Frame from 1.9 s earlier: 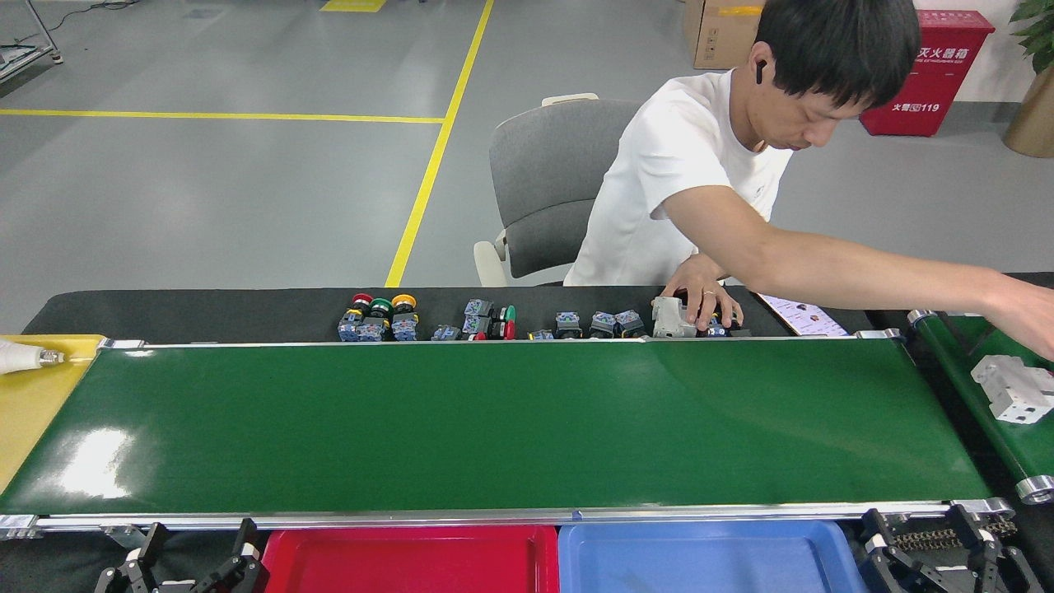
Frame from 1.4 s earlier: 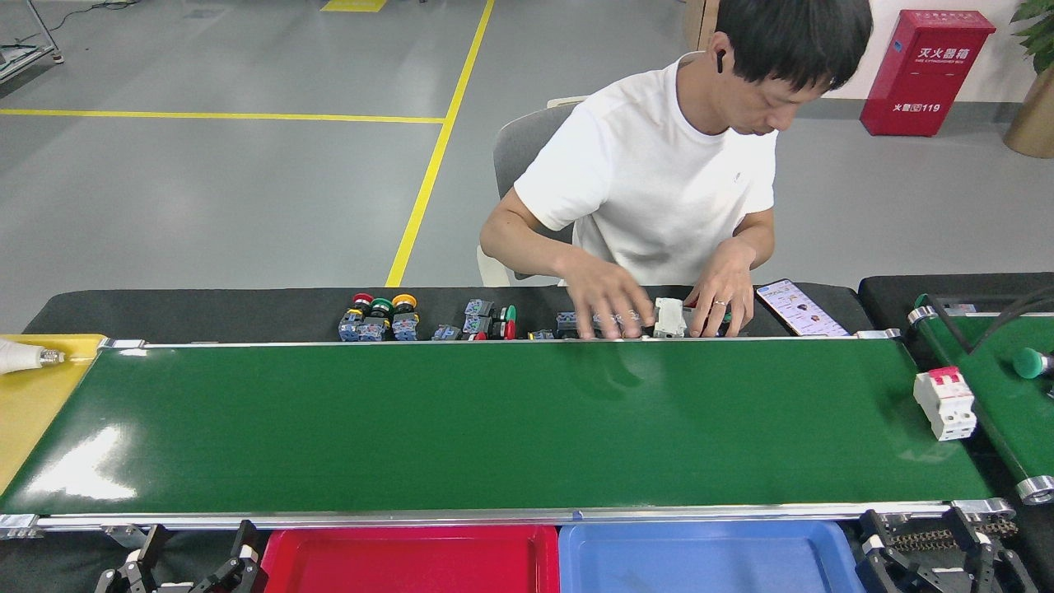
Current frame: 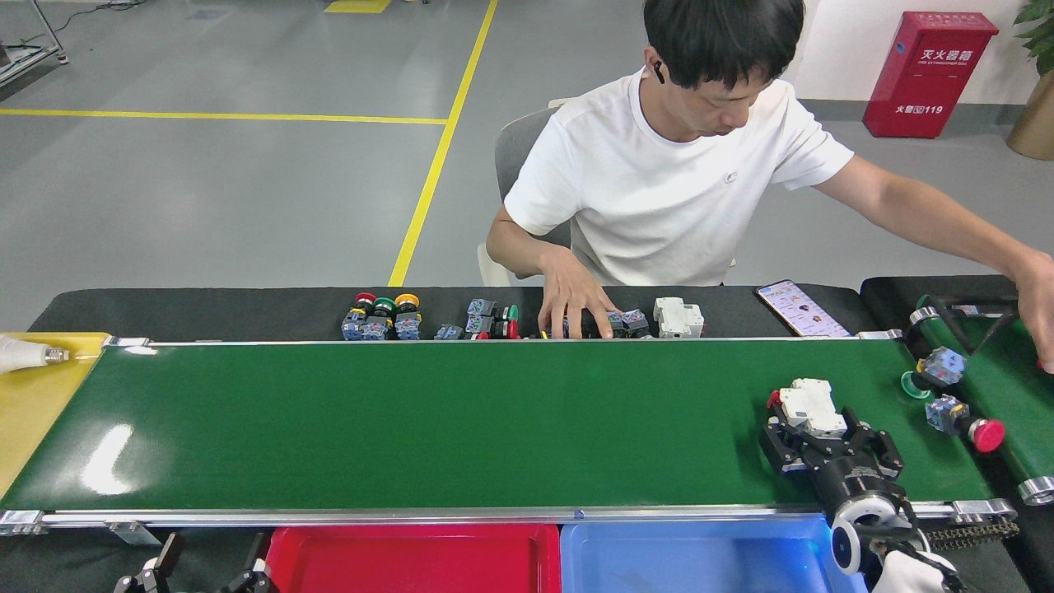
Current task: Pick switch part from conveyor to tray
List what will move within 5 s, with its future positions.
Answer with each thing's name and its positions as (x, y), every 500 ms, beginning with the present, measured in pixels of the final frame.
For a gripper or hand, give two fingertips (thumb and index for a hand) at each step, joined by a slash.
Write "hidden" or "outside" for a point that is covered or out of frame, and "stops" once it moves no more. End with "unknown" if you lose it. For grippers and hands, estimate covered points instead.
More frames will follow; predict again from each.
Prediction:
white circuit breaker: (807, 409) (780, 387) (736, 516) (721, 585) hidden hidden hidden hidden hidden hidden hidden
green push-button switch: (932, 372) (827, 348) (805, 360) (775, 362) (751, 367) (715, 366) (682, 367) (652, 367) (624, 367) (588, 367) (533, 367)
red push-button switch: (965, 423) (907, 447) (867, 447) (830, 448) (803, 451) (762, 453) (729, 453) (671, 470) (621, 491) hidden hidden
red push-button switch: hidden (1026, 379) (994, 379) (931, 400) (901, 414) (863, 412) (829, 414) (797, 416) (766, 417) (728, 415) (671, 410)
green push-button switch: hidden hidden (1031, 385) (1009, 387) (951, 418) (911, 421) (878, 422) (846, 424) (815, 426) (775, 424) (717, 417)
red push-button switch: (603, 326) (599, 326) (598, 325) (599, 324) (605, 329) (617, 285) (874, 362) (1031, 427) (981, 428) (911, 415) (849, 404)
yellow push-button switch: (570, 326) (573, 328) (570, 328) (572, 328) (577, 329) (598, 295) (873, 350) (1046, 392) (1035, 395) (988, 407) (895, 415)
red push-button switch: (543, 336) (550, 334) (553, 333) (553, 333) (555, 331) (579, 319) hidden hidden hidden hidden (985, 393)
green push-button switch: (634, 324) (636, 324) (634, 324) (634, 324) (646, 326) (645, 326) (647, 326) (652, 327) (658, 328) (656, 327) (660, 306)
green push-button switch: (492, 311) (492, 311) (488, 311) (487, 311) (500, 311) (498, 310) (500, 310) (505, 310) (512, 310) (529, 311) (535, 313)
red push-button switch: (492, 328) (491, 328) (487, 328) (486, 328) (498, 328) (497, 328) (499, 328) (504, 327) (509, 326) (525, 326) (533, 326)
red push-button switch: (459, 336) (459, 336) (457, 336) (456, 336) (467, 335) (467, 334) (469, 334) (474, 334) (480, 333) (505, 333) (524, 333)
red push-button switch: (357, 318) (356, 318) (353, 318) (352, 318) (364, 315) (363, 315) (365, 315) (371, 313) (378, 311) (374, 311) (348, 319)
green push-button switch: (377, 320) (377, 320) (373, 321) (372, 321) (385, 318) (384, 318) (387, 318) (392, 316) (398, 315) (395, 316) (370, 322)
hand on the left: (621, 313)/(608, 338) (626, 309)/(619, 334) (618, 309)/(622, 334) (616, 310)/(621, 336) (624, 310)/(629, 335) (636, 273)/(623, 300) (871, 325)/(880, 344) (940, 336)/(972, 350) (714, 301)/(714, 319) (563, 303)/(528, 326) (571, 311)/(556, 329)
hand on the right: (1031, 334)/(1049, 369) (814, 254)/(829, 257) (792, 270)/(804, 303) (789, 273)/(805, 311) (808, 279)/(826, 307) (803, 279)/(817, 300) (824, 293)/(837, 306) (817, 299)/(836, 312) (753, 273)/(772, 289) (678, 275)/(690, 287) (646, 303)/(663, 318)
robot's left gripper: (185, 538)/(265, 540) (184, 539)/(264, 540) (182, 540)/(261, 541) (181, 541)/(261, 542) (186, 532)/(265, 534) (185, 535)/(264, 537) (187, 532)/(266, 533) (187, 530)/(266, 531) (204, 520)/(282, 524) (199, 520)/(276, 521) (237, 477)/(312, 493)
robot's right gripper: (842, 412)/(780, 409) (785, 382)/(769, 383) (686, 487)/(670, 498) (780, 578)/outside (851, 433)/(787, 442) (839, 472)/(769, 474) (772, 450)/(713, 451) (708, 445)/(704, 445) (546, 525)/(515, 551) (587, 497)/(527, 537) (796, 475)/(723, 477)

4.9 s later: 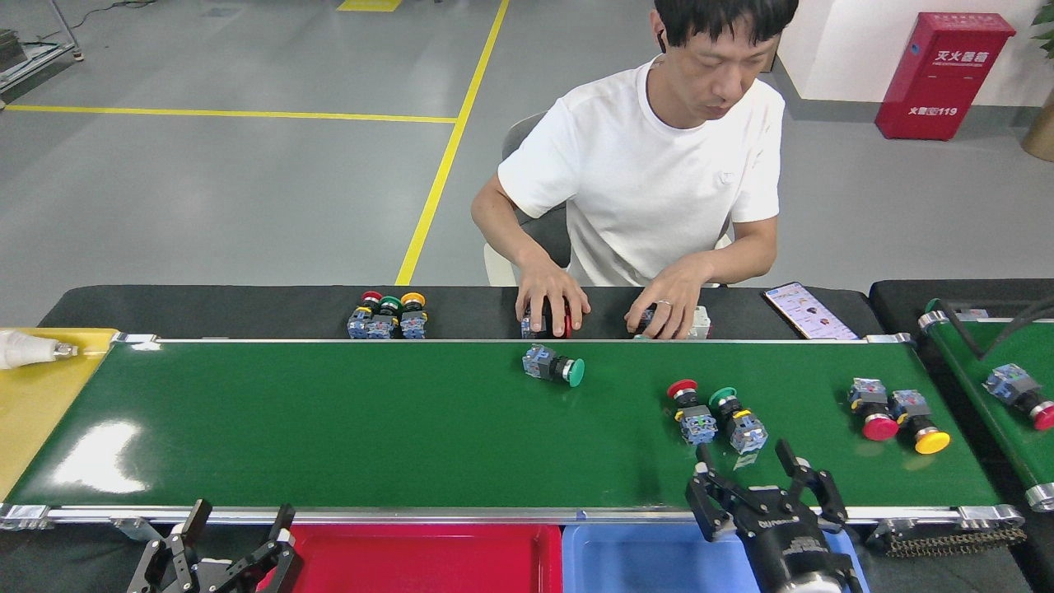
white circuit breaker: (683, 321) (627, 311) (622, 310) (619, 310) (618, 310) (621, 310) (648, 297) (780, 266) (1021, 331) (992, 333) (958, 333)
green push-button switch: (553, 366) (465, 371) (427, 374) (392, 372) (363, 370) (324, 486) (340, 577) (325, 574) stops
red push-button switch: (692, 412) (602, 402) (563, 403) (516, 399) (482, 400) (444, 408) (415, 411) (383, 413) (344, 417) (305, 422) (265, 425)
green push-button switch: (738, 420) (646, 407) (608, 407) (572, 408) (560, 403) (523, 494) (402, 584) (379, 591) stops
red push-button switch: (871, 410) (772, 382) (734, 382) (696, 385) (662, 387) (627, 394) (602, 399) (571, 403) (533, 405) (495, 409) (459, 412)
yellow push-button switch: (919, 422) (813, 390) (774, 391) (735, 394) (701, 394) (667, 402) (641, 409) (612, 412) (572, 415) (535, 418) (496, 420)
red push-button switch: (1019, 395) (868, 387) (817, 391) (778, 394) (742, 394) (711, 402) (686, 409) (656, 412) (617, 414) (584, 416) (559, 422)
green push-button switch: (647, 324) (711, 246) (957, 346) (921, 348) (863, 374) (834, 384) (813, 393) (785, 396) (747, 397) (711, 400) (674, 402)
green push-button switch: (552, 313) (481, 315) (500, 310) (709, 241) (942, 339) (906, 352) (859, 373) (836, 376) (798, 376) (764, 380) (729, 382)
red push-button switch: (548, 326) (480, 326) (501, 321) (705, 253) (980, 329) (966, 334) (950, 344) (923, 351) (869, 368) (840, 381) (805, 382)
red push-button switch: (540, 333) (468, 333) (493, 326) (699, 251) (998, 331) (1026, 338) (1012, 349) (988, 352) (951, 351) (908, 357) (843, 369)
red push-button switch: (362, 315) (301, 333) (298, 334) (296, 334) (293, 336) (299, 336) (352, 333) (482, 313) (555, 263) (837, 256) (1039, 335)
green push-button switch: (384, 318) (324, 334) (321, 336) (318, 336) (314, 338) (320, 337) (372, 333) (497, 307) (562, 249) (843, 245) (1050, 330)
yellow push-button switch: (413, 316) (352, 330) (349, 331) (348, 331) (344, 331) (350, 332) (394, 327) (508, 299) (565, 241) (828, 230) (1006, 301)
hand on the left: (588, 308)/(576, 328) (512, 320)/(486, 335) (533, 319)/(509, 336) (732, 224)/(735, 255) (969, 330)/(1010, 340) (625, 285)/(614, 307) (415, 333)/(369, 348) (519, 297)/(498, 325) (568, 225)/(575, 264) (830, 223)/(861, 259) (988, 312)/(1032, 339)
hand on the right: (631, 324)/(647, 336) (704, 234)/(721, 257) (933, 319)/(962, 332) (628, 264)/(639, 279) (608, 287)/(621, 307) (612, 298)/(635, 319) (617, 284)/(653, 303) (750, 255)/(791, 257) (993, 306)/(1051, 293) outside outside
robot's left gripper: (217, 501)/(293, 507) (328, 407)/(392, 435) (374, 371)/(431, 396) (381, 361)/(431, 381) (362, 373)/(362, 373) (333, 513)/(338, 515) (296, 545)/(359, 588) (108, 575)/(189, 570) (194, 484)/(268, 486) (251, 435)/(317, 440) (255, 418)/(280, 419)
robot's right gripper: (784, 453)/(711, 455) (770, 466)/(699, 476) (655, 404)/(594, 417) (587, 412)/(581, 414) (567, 408)/(565, 409) (566, 492)/(541, 523) (550, 510)/(503, 566) (756, 422)/(692, 432) (812, 469)/(742, 480) (634, 413)/(573, 428) (560, 417)/(554, 419)

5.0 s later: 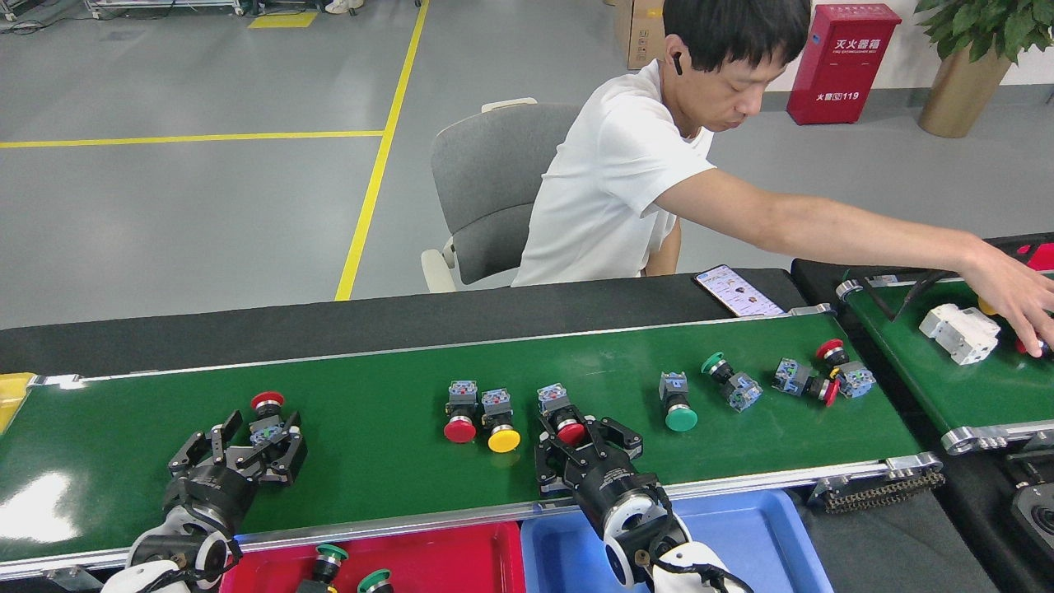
white circuit breaker: (960, 333) (931, 337) (927, 353) (887, 366) (803, 376) (767, 376) (730, 378) (696, 380) (663, 383) (631, 387) (606, 390)
red push-button switch: (267, 423) (242, 447) (300, 556) (294, 565) (292, 565) (290, 565) (288, 565) (287, 565) (287, 565) (288, 565) (296, 561)
red push-button switch: (461, 412) (421, 416) (393, 418) (354, 422) (317, 427) (278, 429) (244, 424) (222, 404) (196, 394) (168, 391) (144, 386)
yellow push-button switch: (499, 420) (459, 425) (430, 428) (390, 432) (353, 436) (314, 439) (272, 439) (232, 434) (207, 464) (193, 519) (299, 576)
red push-button switch: (562, 415) (520, 529) (431, 591) stops
green push-button switch: (677, 402) (638, 407) (613, 411) (574, 416) (539, 419) (499, 421) (457, 424) (422, 427) (385, 431) (347, 434) (317, 434)
green push-button switch: (731, 382) (694, 385) (671, 393) (636, 396) (602, 399) (564, 401) (522, 439) (479, 534) (463, 574) (466, 576) (473, 575)
red push-button switch: (807, 382) (770, 385) (749, 394) (713, 397) (679, 401) (642, 404) (604, 405) (569, 407) (535, 411) (500, 415) (471, 416)
red push-button switch: (845, 369) (811, 372) (791, 381) (756, 384) (724, 387) (687, 389) (649, 391) (615, 393) (582, 396) (549, 400) (521, 403)
red push-button switch: (1041, 334) (1019, 342) (1010, 354) (979, 357) (951, 366) (900, 396) (845, 432) (810, 434) (776, 438) (742, 444) (715, 452)
green push-button switch: (1051, 329) (1035, 340) (1023, 353) (994, 357) (977, 364) (945, 368) (897, 383) (860, 408) (826, 422) (794, 428) (767, 435)
yellow push-button switch: (1008, 301) (978, 300) (972, 311) (950, 317) (935, 326) (921, 334) (890, 342) (838, 358) (800, 367) (771, 372) (747, 378)
hand on the left: (1005, 315)/(1051, 343) (740, 274)/(746, 291) (744, 285)/(761, 304) (742, 292)/(760, 313) (746, 288)/(762, 308) (741, 291)/(759, 313) (740, 288)/(755, 309) (737, 287)/(751, 306) (737, 286)/(752, 305) (738, 285)/(755, 306) (749, 286)/(765, 304)
robot's left gripper: (255, 417)/(286, 418) (253, 433)/(256, 433) (299, 539)/(343, 565) (183, 539)/(259, 555) outside/(169, 591) (179, 514)/(255, 520) (221, 465)/(291, 469) (201, 431)/(265, 431) (224, 414)/(226, 414) (207, 495)/(211, 496) (269, 590)/outside
robot's right gripper: (562, 417)/(556, 419) (542, 509)/(515, 537) (554, 499)/(501, 550) (794, 475)/(724, 483) (715, 430)/(651, 444) (566, 397)/(533, 408) (533, 397)/(531, 398) (516, 502)/(463, 558) (601, 415)/(540, 442) (752, 436)/(684, 443) (665, 402)/(599, 409)

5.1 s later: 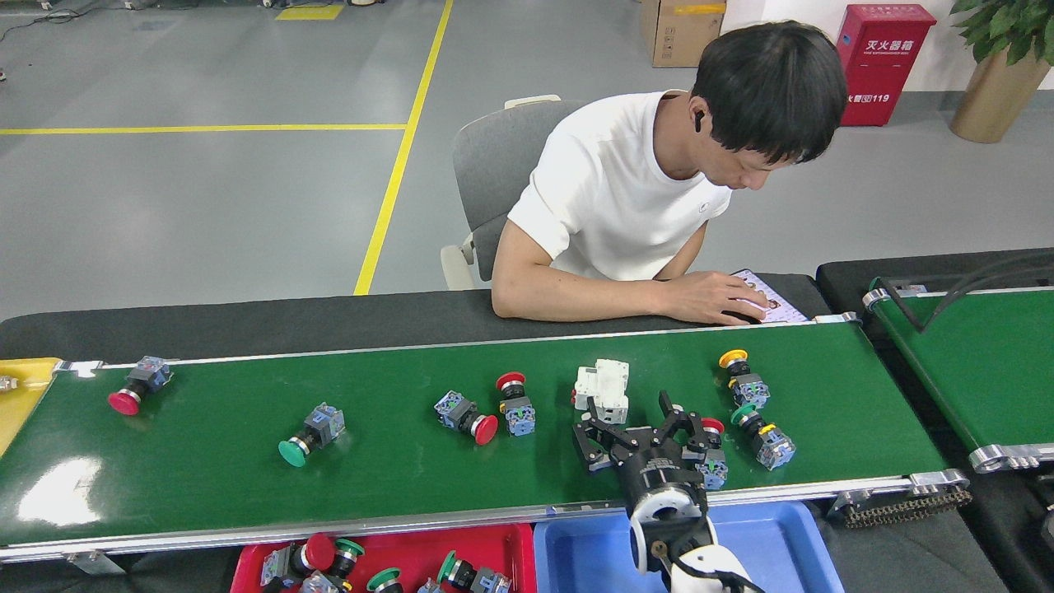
white circuit breaker: (601, 390) (576, 383) (552, 405) (569, 542) (593, 565) (596, 565) (603, 566) (606, 567) hidden (603, 565) (604, 566)
green push-button switch: (387, 590) (395, 586) (387, 589) (376, 591) (374, 591) (374, 591) (382, 591) (396, 588) (403, 585) (398, 586) (410, 585)
red push-button switch: (140, 385) (119, 379) (71, 388) (25, 400) hidden hidden hidden (6, 394) stops
green push-button switch: (311, 433) (284, 430) (237, 438) (185, 447) (166, 449) (171, 474) (269, 543) (326, 568) hidden hidden hidden
red push-button switch: (466, 417) (437, 417) (393, 422) (340, 429) (297, 434) (262, 438) (237, 437) (208, 436) (169, 438) (126, 444) (104, 427)
red push-button switch: (516, 404) (488, 404) (444, 409) (393, 415) (352, 419) (316, 423) (293, 422) (263, 421) (224, 423) (181, 429) (156, 427)
red push-button switch: (710, 453) (678, 458) (634, 458) (581, 460) (538, 464) (501, 469) (474, 472) (440, 474) (397, 476) (353, 480) (317, 481)
green push-button switch: (762, 437) (735, 441) (691, 441) (638, 441) (595, 444) (560, 449) (534, 452) (504, 453) (479, 472) (462, 509) (480, 558)
yellow push-button switch: (743, 379) (719, 384) (677, 384) (628, 384) (588, 386) (556, 390) (533, 393) (504, 395) (467, 398) (427, 400) (395, 402)
hand on the left: (751, 287)/(767, 303) (766, 295)/(784, 318) (755, 292)/(772, 317) (740, 290)/(758, 314) (737, 289)/(753, 311) (736, 290)/(754, 311) (746, 292)/(764, 315) (757, 292)/(772, 310) (758, 290)/(773, 304) (750, 287)/(768, 306) (748, 294)/(769, 317)
robot's left gripper: (265, 586)/outside outside (90, 577)/(173, 567) (133, 471)/(208, 464) (177, 427)/(183, 427) (181, 445)/(184, 445) (292, 539)/(328, 558) (264, 543)/(332, 576) (114, 581)/(191, 574) (121, 482)/(197, 473) (143, 436)/(212, 427)
robot's right gripper: (660, 396)/(595, 402) (586, 388)/(576, 390) (584, 373)/(576, 376) (599, 546)/outside (659, 467)/(605, 510) (802, 456)/(734, 467) (750, 433)/(687, 450) (545, 433)/(496, 462) (497, 454)/(492, 457) (493, 497)/(471, 529) (511, 478)/(477, 542)

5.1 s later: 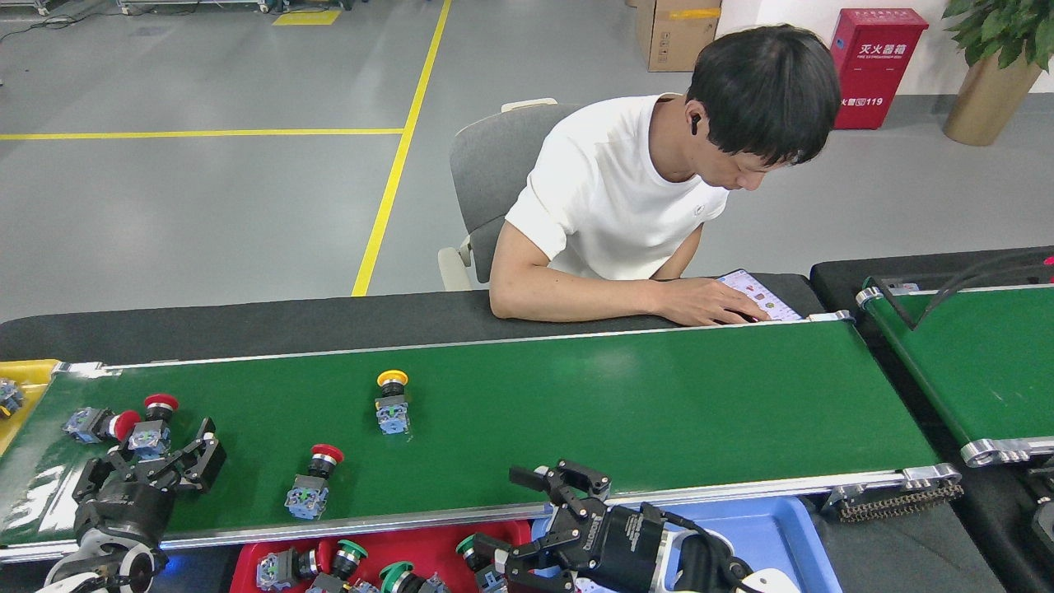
red push-button switch: (293, 565) (285, 572) (283, 575) (283, 576) (283, 577) (281, 578) (276, 580) (272, 582) (270, 583) (270, 583) (278, 579)
green push-button switch: (412, 585) (394, 588) stops
red push-button switch: (102, 425) (49, 438) (10, 446) hidden hidden hidden hidden hidden hidden hidden hidden
red push-button switch: (153, 427) (159, 416) (196, 464) (337, 555) (357, 571) stops
red push-button switch: (313, 481) (261, 491) (213, 497) (172, 504) (126, 510) (84, 512) (42, 514) (50, 527) (87, 545) hidden hidden
yellow push-button switch: (392, 402) (343, 409) (304, 415) (267, 418) (226, 423) (186, 428) (140, 436) (100, 442) (67, 446) (28, 450) (5, 451)
hand on the left: (748, 295)/(769, 318) (738, 288)/(754, 311) (735, 291)/(754, 313) (736, 292)/(758, 313) (738, 288)/(756, 310) (739, 289)/(753, 305) (732, 287)/(746, 300) (726, 285)/(741, 302) (723, 285)/(738, 306) (721, 282)/(737, 294) (731, 287)/(749, 301)
robot's left gripper: (146, 434)/(212, 425) (163, 420)/(166, 420) (196, 477)/(200, 478) (317, 564)/(357, 589) (202, 574)/(278, 591) (56, 568)/(140, 552) outside/(64, 506) (53, 498)/(55, 498) (112, 544)/(115, 544) outside outside
robot's right gripper: (519, 470)/(484, 531) (764, 368)/(711, 379) (838, 452)/(773, 466) (845, 447)/(776, 461) (840, 459)/(771, 475) (838, 463)/(769, 479) (832, 463)/(766, 480) (829, 468)/(763, 486) (834, 467)/(768, 485) (834, 459)/(769, 472) (825, 433)/(761, 450)

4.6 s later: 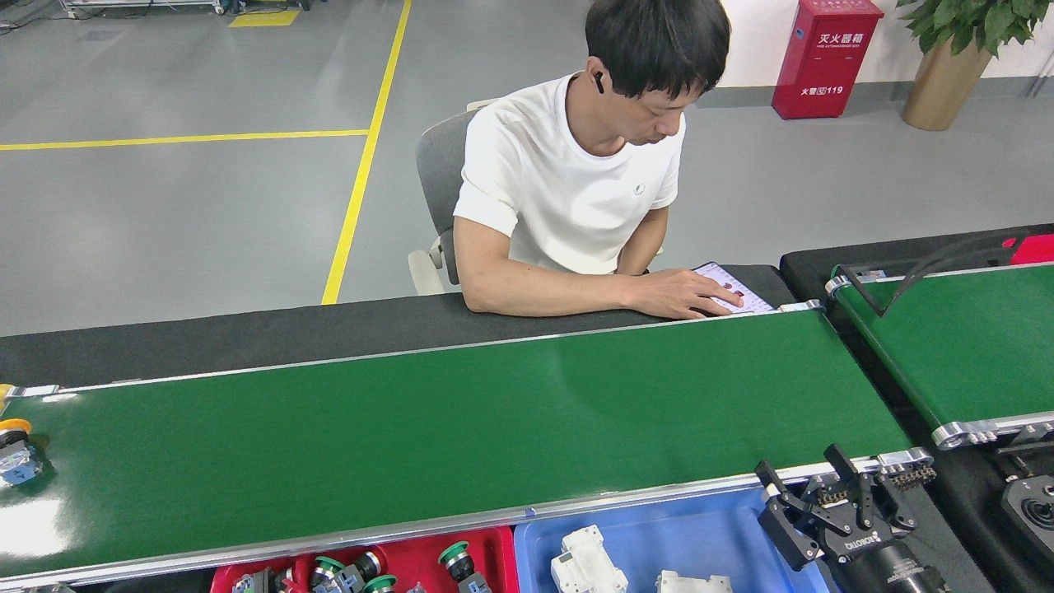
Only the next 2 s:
white circuit breaker: (588, 563) (596, 565) (618, 568) (634, 572) (644, 575)
green push-button switch: (321, 578) (331, 575) (353, 565) (369, 560) (379, 557)
red push-button switch: (270, 583) (281, 577) (307, 561) (328, 549) (343, 542)
green push-button switch: (380, 591) (390, 591) (414, 585) (432, 581) (443, 578)
red push-button switch: hidden hidden (16, 389) (51, 372) (74, 361)
yellow push-button switch: hidden hidden (334, 590) (350, 585) (361, 581)
red push-button switch: (415, 591) (424, 591) (447, 590) (463, 587) (473, 585)
red push-button switch: hidden hidden (0, 422) (23, 401) (40, 387)
red push-button switch: (349, 575) (358, 570) (383, 560) (401, 554) (413, 550)
green push-button switch: (464, 570) (472, 568) (495, 565) (512, 564) (524, 563)
yellow push-button switch: (15, 453) (1, 450) (5, 440) (34, 423) (54, 412)
hand on the left: (721, 287)/(741, 301) (735, 287)/(752, 301) (766, 288)/(787, 306) (742, 289)/(763, 304) (725, 290)/(744, 303)
robot's left gripper: outside (154, 585)/(230, 591) (173, 561)/(253, 559) (206, 532)/(286, 531) (240, 529)/(317, 534)
robot's right gripper: (833, 450)/(768, 464) (820, 432)/(757, 448) (851, 438)/(781, 445) (943, 459)/(865, 457) (987, 537)/(905, 537)

